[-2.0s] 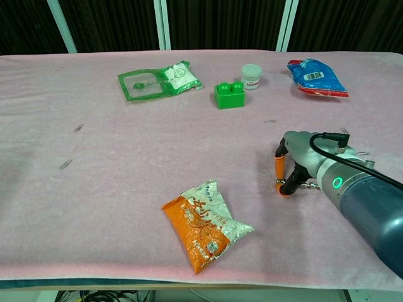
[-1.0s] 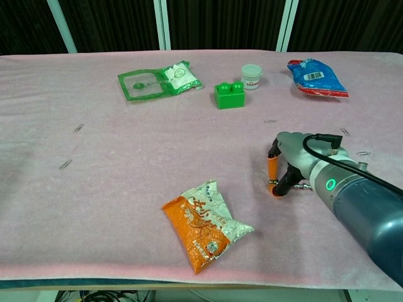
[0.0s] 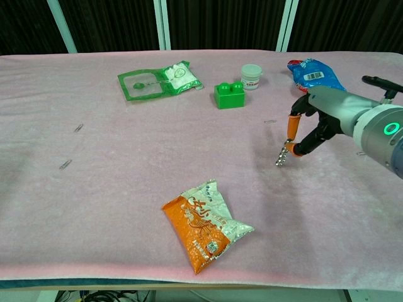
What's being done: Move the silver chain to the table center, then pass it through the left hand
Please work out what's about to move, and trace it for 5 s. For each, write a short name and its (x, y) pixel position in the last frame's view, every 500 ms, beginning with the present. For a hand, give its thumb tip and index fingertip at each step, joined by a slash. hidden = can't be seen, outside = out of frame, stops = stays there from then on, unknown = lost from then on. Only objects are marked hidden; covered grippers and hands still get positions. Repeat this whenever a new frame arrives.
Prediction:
silver bead chain: (284, 152) (308, 137) (313, 112) (296, 98) (271, 96) (270, 105) (280, 99) (313, 95) (342, 101) (356, 106) (360, 114)
metal paper clip 1: (270, 121) (270, 121) (270, 121) (270, 121) (270, 121) (271, 120) (280, 113) (312, 108) (341, 115) (352, 121) (356, 128)
right robot hand: (287, 145)/(290, 140) (310, 127)/(314, 121) (315, 101)/(320, 95) (298, 87)/(302, 81) (272, 85)/(276, 80) (271, 95)/(273, 90) (282, 88)/(285, 83) (316, 83)/(320, 78) (347, 90)/(350, 85) (361, 96)/(364, 91) (365, 103)/(368, 98)

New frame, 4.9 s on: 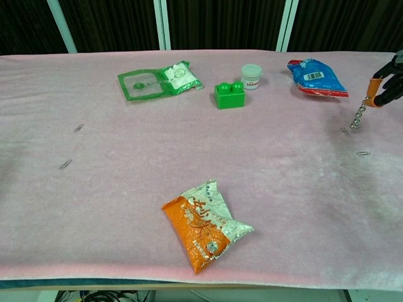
silver bead chain: (360, 113) (358, 118) (360, 117) (370, 122) (369, 132) (369, 136) (360, 126) (317, 116) (275, 117) (244, 123) (222, 129)
metal paper clip 1: (356, 127) (353, 133) (354, 131) (364, 136) (364, 146) (364, 150) (355, 140) (314, 130) (274, 131) (244, 137) (225, 142)
metal paper clip 2: (345, 131) (345, 131) (348, 131) (355, 134) (355, 145) (354, 148) (346, 139) (305, 130) (266, 131) (236, 137) (216, 142)
metal paper clip 3: (363, 154) (363, 154) (363, 154) (363, 153) (364, 152) (363, 150) (355, 141) (314, 132) (274, 133) (244, 139) (225, 144)
right robot hand: (365, 102)/(369, 97) (362, 108)/(366, 103) (365, 107)/(369, 101) (377, 111)/(381, 106) (377, 122)/(380, 117) (376, 125)/(380, 120) (367, 116)/(370, 110) (321, 105)/(324, 99) (278, 107)/(281, 101) (246, 113)/(248, 107) (224, 119)/(226, 113)

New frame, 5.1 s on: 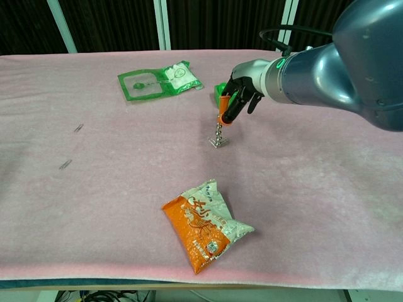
silver bead chain: (219, 130) (210, 133) (201, 140) (191, 158) stops
metal paper clip 1: (221, 143) (214, 145) (212, 145) (208, 148) stops
metal paper clip 2: (213, 143) (207, 145) (208, 147) (212, 155) stops
metal paper clip 3: (222, 145) (215, 146) (213, 148) (213, 154) stops
right robot hand: (220, 120)/(222, 114) (211, 122)/(213, 116) (196, 126)/(198, 114) (204, 118)/(203, 85) (246, 86)/(244, 43) (372, 28)/(385, 0) outside outside outside outside outside

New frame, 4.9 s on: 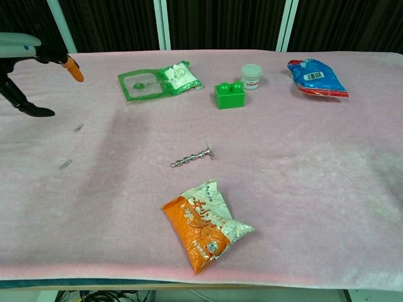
left robot hand: (53, 113)/(81, 80) (96, 112)/(115, 88) (136, 141)/(148, 121) (156, 159)/(168, 138) (164, 168)/(173, 150) (173, 167)/(181, 150) (177, 166)/(185, 147) (180, 165)/(187, 145) (177, 160)/(184, 141) (174, 157)/(178, 143) (171, 159)/(175, 149)

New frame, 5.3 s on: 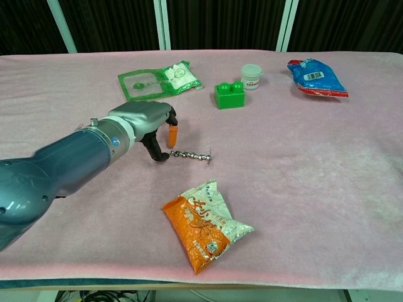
silver bead chain: (191, 155) (191, 155) (191, 156) (191, 156) (192, 156) (192, 155) (188, 149) (181, 141) (171, 127) (135, 114) (86, 115)
metal paper clip 1: (210, 154) (210, 154) (211, 154) (211, 154) (211, 155) (211, 155) (207, 152) (199, 147) (189, 136) (152, 127) (103, 130)
metal paper clip 2: (208, 161) (208, 161) (209, 161) (209, 161) (209, 163) (209, 163) (205, 159) (196, 154) (186, 142) (148, 132) (98, 135)
metal paper clip 3: (209, 160) (209, 160) (209, 160) (210, 160) (210, 162) (209, 163) (205, 159) (197, 153) (186, 141) (149, 131) (98, 135)
left robot hand: (167, 156)/(171, 147) (171, 156)/(174, 149) (174, 157)/(176, 150) (174, 157)/(176, 151) (175, 157)/(176, 151) (175, 156)/(176, 150) (171, 147)/(173, 142) (164, 137)/(166, 132) (154, 121)/(157, 117) (119, 105)/(123, 101) (70, 103)/(74, 100)

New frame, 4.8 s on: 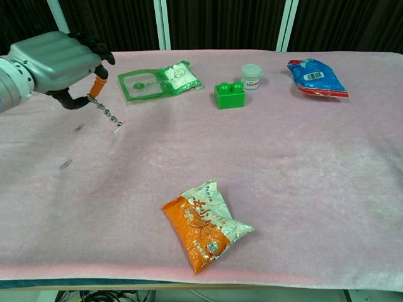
silver bead chain: (105, 110) (59, 121) (60, 133) (54, 142) (51, 140) (47, 119) (60, 103) (66, 106) (68, 108) (70, 110) (73, 110)
metal paper clip 1: (121, 125) (76, 138) (74, 151) (68, 159) (65, 157) (62, 136) (73, 119) (78, 122) (79, 123) (81, 126) (83, 126)
metal paper clip 2: (117, 130) (70, 143) (69, 155) (62, 163) (60, 161) (57, 140) (68, 123) (73, 126) (75, 126) (77, 129) (79, 129)
metal paper clip 3: (117, 129) (71, 143) (69, 155) (63, 162) (61, 161) (57, 139) (69, 123) (74, 125) (76, 126) (78, 128) (80, 128)
metal paper clip 4: (65, 164) (65, 164) (65, 164) (65, 164) (62, 160) (58, 140) (70, 123) (74, 126) (76, 126) (78, 128) (80, 128)
left robot hand: (88, 99)/(93, 96) (42, 109)/(47, 106) (44, 121)/(49, 118) (38, 128)/(44, 125) (37, 127)/(42, 124) (32, 107)/(37, 103) (46, 91)/(50, 88) (53, 94)/(57, 91) (54, 96)/(59, 93) (58, 98)/(63, 95) (60, 98)/(65, 95)

